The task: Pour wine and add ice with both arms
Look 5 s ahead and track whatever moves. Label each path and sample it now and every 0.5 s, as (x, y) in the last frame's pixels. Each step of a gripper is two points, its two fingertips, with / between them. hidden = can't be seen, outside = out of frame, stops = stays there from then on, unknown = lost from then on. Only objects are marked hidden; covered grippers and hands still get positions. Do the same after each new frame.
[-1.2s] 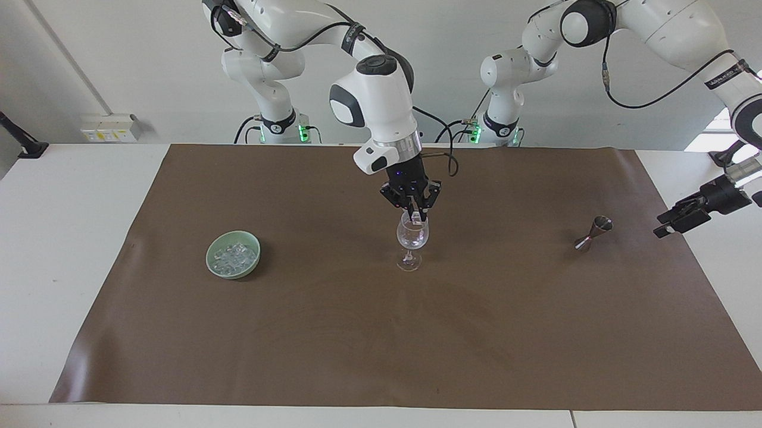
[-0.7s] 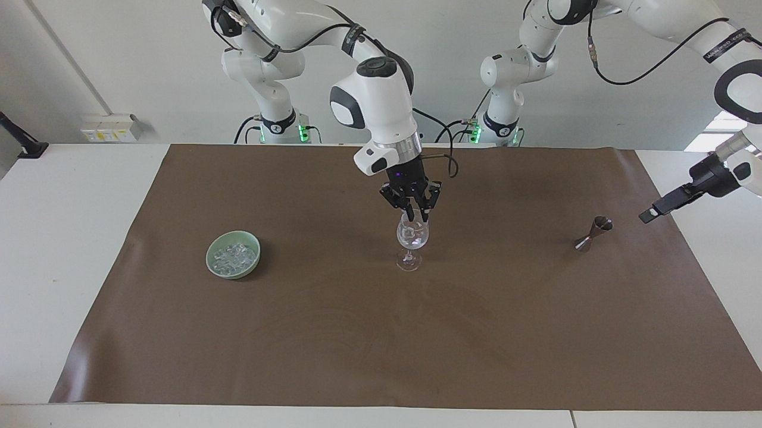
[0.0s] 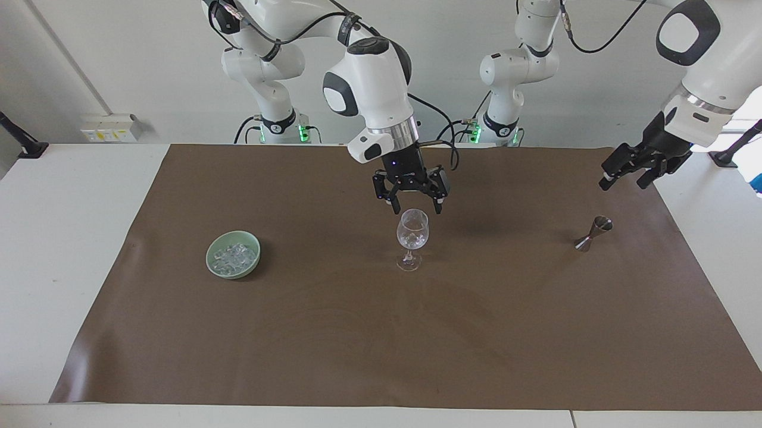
robot's left gripper: (606, 187)/(641, 185) (558, 163)/(597, 163) (567, 150)/(607, 149) (593, 147)/(631, 143) (601, 144)/(639, 142) stops
robot's right gripper: (399, 213)/(438, 213) (338, 236)/(377, 240) (281, 237)/(320, 245) (240, 226)/(280, 236) (211, 212)/(252, 218) (181, 197)/(222, 201) (171, 177)/(211, 181) (171, 163)/(212, 168) (173, 161)/(214, 166) stops

